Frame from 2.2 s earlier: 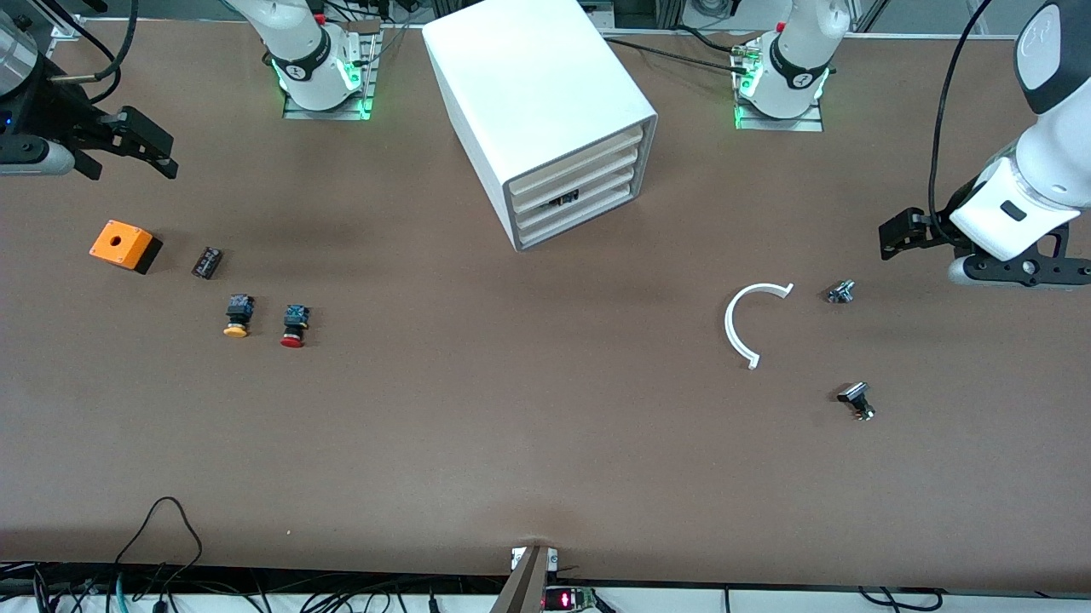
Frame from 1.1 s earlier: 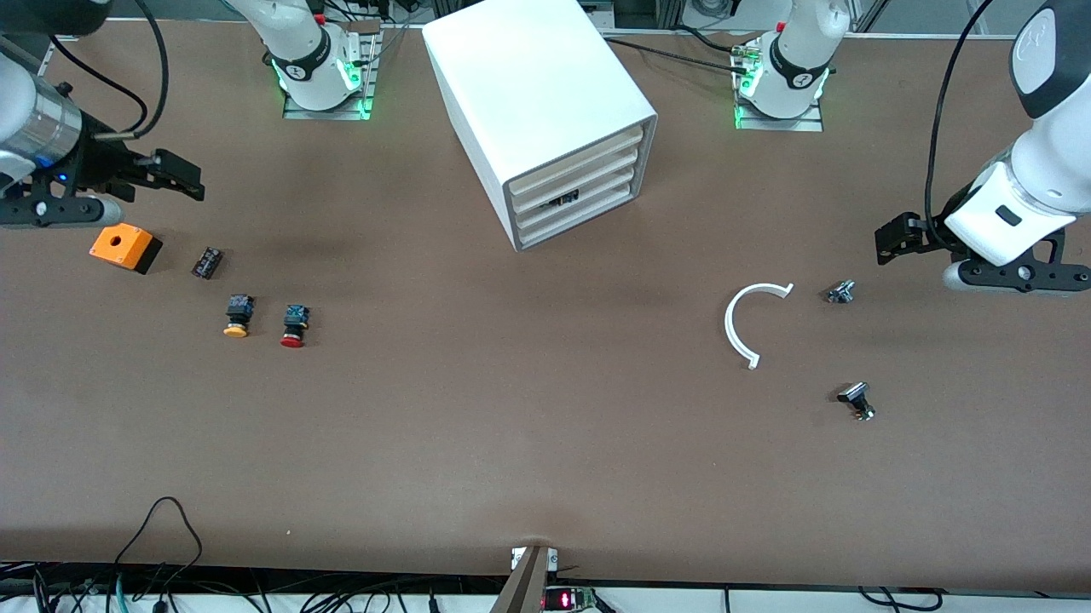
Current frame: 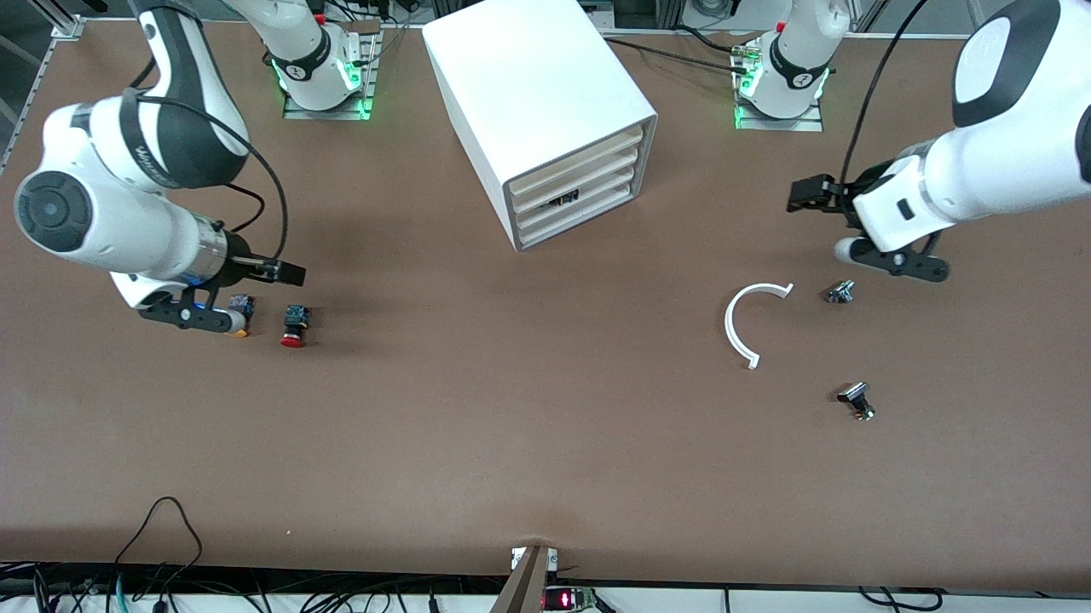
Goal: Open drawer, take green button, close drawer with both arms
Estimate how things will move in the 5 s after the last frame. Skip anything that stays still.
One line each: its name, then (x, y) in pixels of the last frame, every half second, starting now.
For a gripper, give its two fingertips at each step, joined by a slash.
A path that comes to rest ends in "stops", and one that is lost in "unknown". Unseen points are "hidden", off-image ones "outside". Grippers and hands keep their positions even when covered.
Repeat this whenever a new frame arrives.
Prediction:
green push button: (563, 199) (563, 199) (563, 199) (563, 199) (563, 199) (563, 199) (563, 199) (563, 199) (575, 226) (591, 257) (595, 264)
white drawer: (557, 169) (557, 169) (557, 169) (557, 169) (557, 169) (557, 169) (557, 169) (557, 169) (571, 192) (588, 220) (592, 226)
robot's left gripper: (791, 206)/(846, 221) (707, 199)/(738, 227) (658, 198)/(673, 219) (633, 203)/(638, 221) (597, 197)/(599, 213) (594, 194)/(596, 209) (589, 188)/(591, 202) (588, 189)/(588, 193) (604, 219)/(605, 223) (627, 258)/(628, 262) (638, 264)/(648, 278)
robot's right gripper: (247, 270)/(299, 280) (301, 271)/(350, 287) (339, 270)/(385, 291) (376, 270)/(419, 295) (397, 270)/(438, 296) (424, 268)/(464, 297) (447, 271)/(486, 302) (458, 279)/(494, 314) (482, 285)/(516, 324) (543, 265)/(572, 307) (580, 244)/(608, 282)

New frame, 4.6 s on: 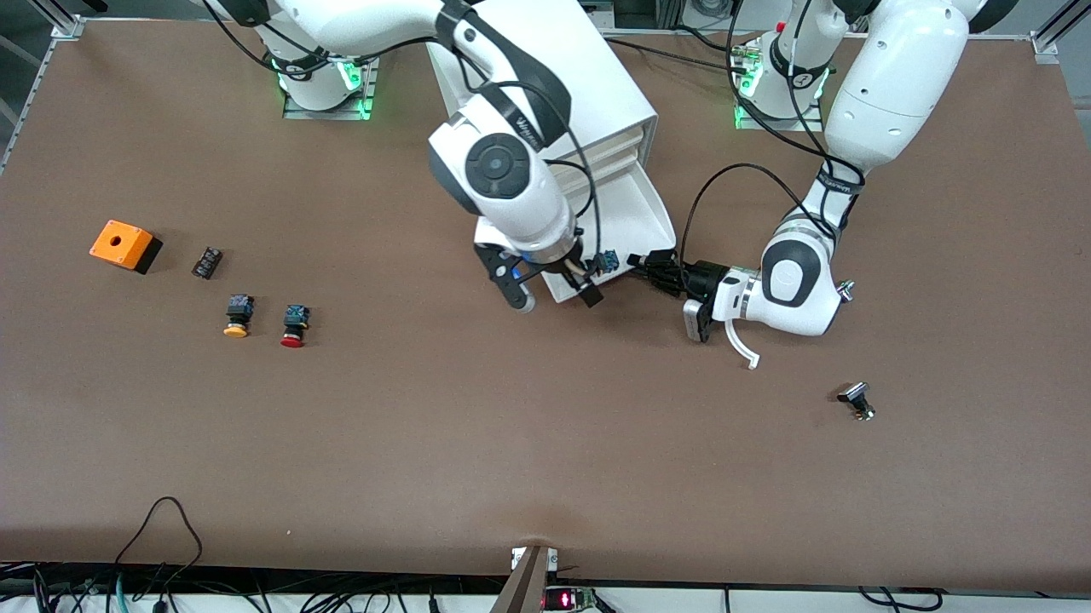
green push button: (595, 264) (595, 264) (595, 264) (595, 264) (561, 279) (470, 302) (403, 308) (383, 312) (363, 316) (351, 318) (351, 318)
white drawer: (592, 226) (592, 226) (592, 226) (592, 226) (592, 226) (592, 226) (588, 220) (579, 205) (570, 190) (562, 176) (557, 169)
robot's left gripper: (627, 261)/(629, 266) (647, 268)/(661, 282) (686, 285)/(718, 287) (722, 296)/(765, 289) (736, 300)/(780, 287) (675, 313)/(717, 293) (630, 305)/(669, 283) (602, 272)/(642, 252) (588, 242)/(629, 224) (576, 226)/(617, 210) (571, 219)/(612, 203)
robot's right gripper: (562, 256)/(591, 296) (584, 239)/(611, 277) (589, 244)/(610, 276) (596, 255)/(607, 271) (565, 271)/(578, 287) (465, 287)/(486, 297) (366, 303)/(389, 304) (337, 309)/(357, 307) (340, 311)/(359, 308) (329, 323)/(359, 318) (277, 320)/(328, 313)

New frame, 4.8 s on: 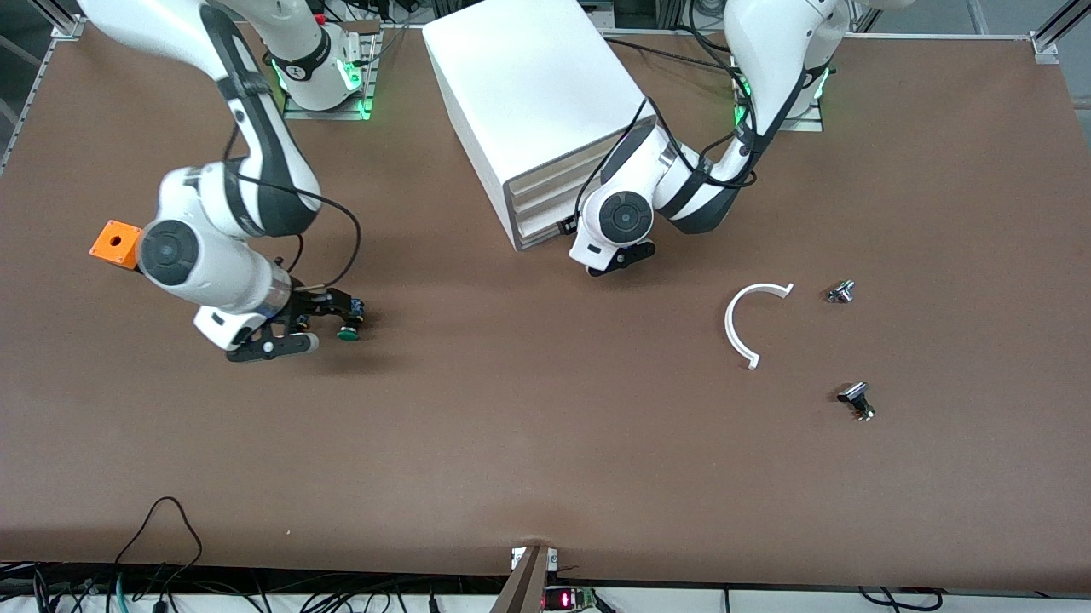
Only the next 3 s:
robot's left gripper: (571, 220)/(612, 204) (570, 218)/(611, 202) (630, 275)/(677, 261) (762, 341)/(818, 340) (839, 303)/(906, 313) (895, 285)/(968, 292) (900, 253)/(967, 257)
robot's right gripper: (296, 321)/(344, 314) (210, 306)/(268, 300) (125, 229)/(192, 227) (109, 200)/(178, 198) stops

